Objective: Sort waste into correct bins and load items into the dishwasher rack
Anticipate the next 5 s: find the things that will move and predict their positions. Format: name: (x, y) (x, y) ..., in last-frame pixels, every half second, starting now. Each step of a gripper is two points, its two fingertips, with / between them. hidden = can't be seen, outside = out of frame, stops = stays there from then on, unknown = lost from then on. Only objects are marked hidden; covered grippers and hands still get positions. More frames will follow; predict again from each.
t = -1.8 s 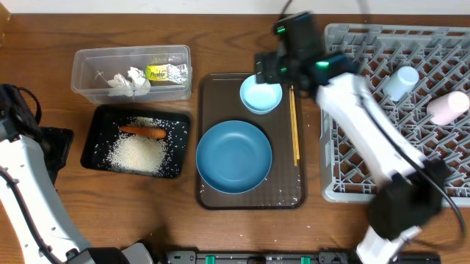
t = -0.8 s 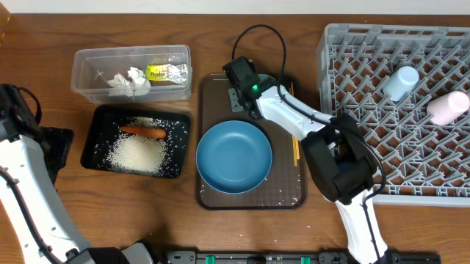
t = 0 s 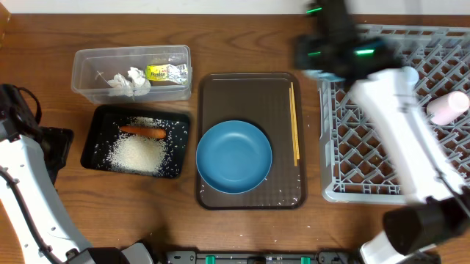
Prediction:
small light blue bowl: (325, 62) (389, 91) (375, 114) (390, 120) (395, 124) (406, 134) (408, 146) (406, 150) (406, 150) (405, 150) (398, 151)
light blue cup: (401, 83) (401, 83) (401, 83) (401, 83) (403, 87) (404, 89) (405, 90) stops
pink cup: (448, 108) (448, 108) (448, 108) (448, 108) (451, 109) (453, 110) (454, 111) (454, 111) (454, 111) (453, 111) (453, 120)
robot's right gripper: (312, 52)/(312, 52) (377, 83)/(377, 83) (372, 102)/(372, 102) (387, 106)/(387, 106) (394, 108)/(394, 108) (417, 112)/(426, 134) (417, 108)/(437, 135) (341, 119)/(374, 130) (327, 120)/(355, 126) (330, 122)/(337, 123) (331, 111)/(331, 111)

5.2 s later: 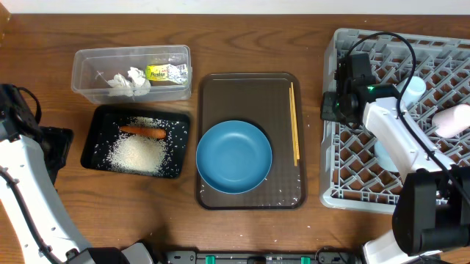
small light blue bowl: (398, 151) (398, 151) (399, 145) (399, 139) stops
dark blue plate: (234, 157) (234, 157) (234, 157) (234, 157) (234, 157) (234, 157) (234, 157) (273, 129) (337, 83) (402, 37) (442, 67)
light blue cup: (408, 92) (408, 92) (403, 86) (399, 81) hidden hidden (399, 81) stops
pink cup: (453, 120) (453, 120) (450, 111) (448, 103) stops
robot's right gripper: (330, 111)/(331, 111) (330, 111)/(330, 112) (329, 109)/(329, 109) (319, 106)/(333, 105) (306, 78)/(341, 79) (240, 119)/(276, 110) (251, 140)/(273, 135) (261, 149)/(262, 149) (297, 98)/(297, 98) (458, 57)/(458, 57) outside

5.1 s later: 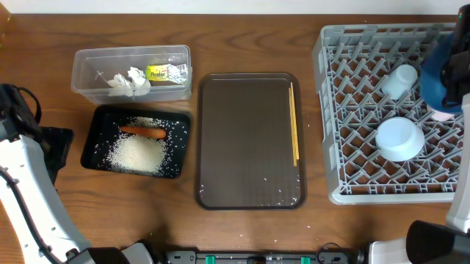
dark blue plate: (448, 73) (461, 38) hidden hidden hidden hidden hidden (448, 61) stops
robot's right gripper: outside outside outside outside outside (461, 42)/outside (405, 62)/(436, 50) (369, 7)/(414, 9) (276, 50)/(304, 52) (267, 111)/(289, 113) (271, 124)/(292, 125)

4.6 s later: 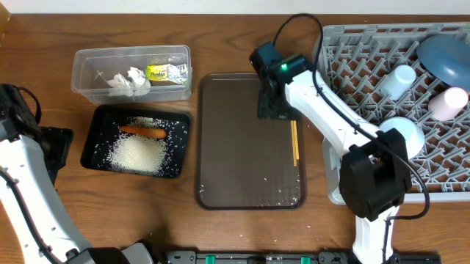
wooden chopstick: (293, 127) (293, 127) (293, 127) (293, 127) (290, 127) (280, 128) (294, 109) (340, 63) (340, 76) (338, 98) (337, 102)
robot's right gripper: (268, 116)/(289, 117) (273, 125)/(294, 126) (272, 127)/(293, 126) (273, 127)/(294, 127) (272, 127)/(293, 126) (275, 128)/(288, 128) (273, 130)/(273, 130) (338, 59)/(338, 59) (334, 82)/(339, 82) (331, 92)/(338, 92) (273, 99)/(299, 98)

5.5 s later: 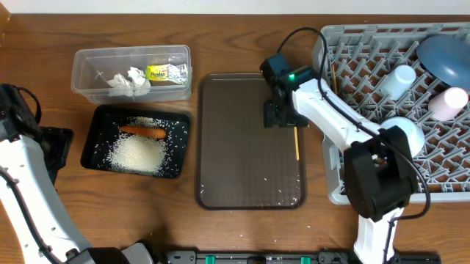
wooden chopstick: (295, 121) (295, 121) (295, 121) (289, 121) (282, 118) (295, 89) (351, 67) (345, 81) (340, 95) (337, 101) (337, 101)
robot's right gripper: (271, 123)/(293, 123) (277, 122)/(298, 122) (278, 120)/(299, 121) (277, 123)/(297, 123) (280, 125)/(280, 125) (297, 82)/(297, 82) (347, 75)/(347, 75) (332, 93)/(346, 93) (338, 100)/(373, 106) (311, 165)/(351, 163) (315, 185)/(355, 185)

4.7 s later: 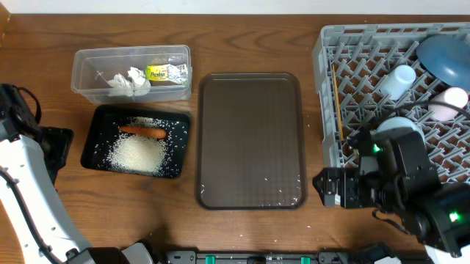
robot's left gripper: (48, 193)/(61, 152) (48, 193)/(61, 152) (48, 193)/(61, 152) (48, 193)/(61, 152) (48, 193)/(61, 152) (48, 193)/(61, 152) (48, 193)/(61, 152) (48, 193)/(61, 152) (48, 193)/(61, 152) (55, 202)/(69, 160) (116, 174)/(141, 146)
robot's right gripper: (315, 182)/(354, 181) (313, 178)/(352, 177) (309, 161)/(341, 151) (314, 160)/(348, 145) (342, 150)/(380, 147) (348, 150)/(391, 148) stops

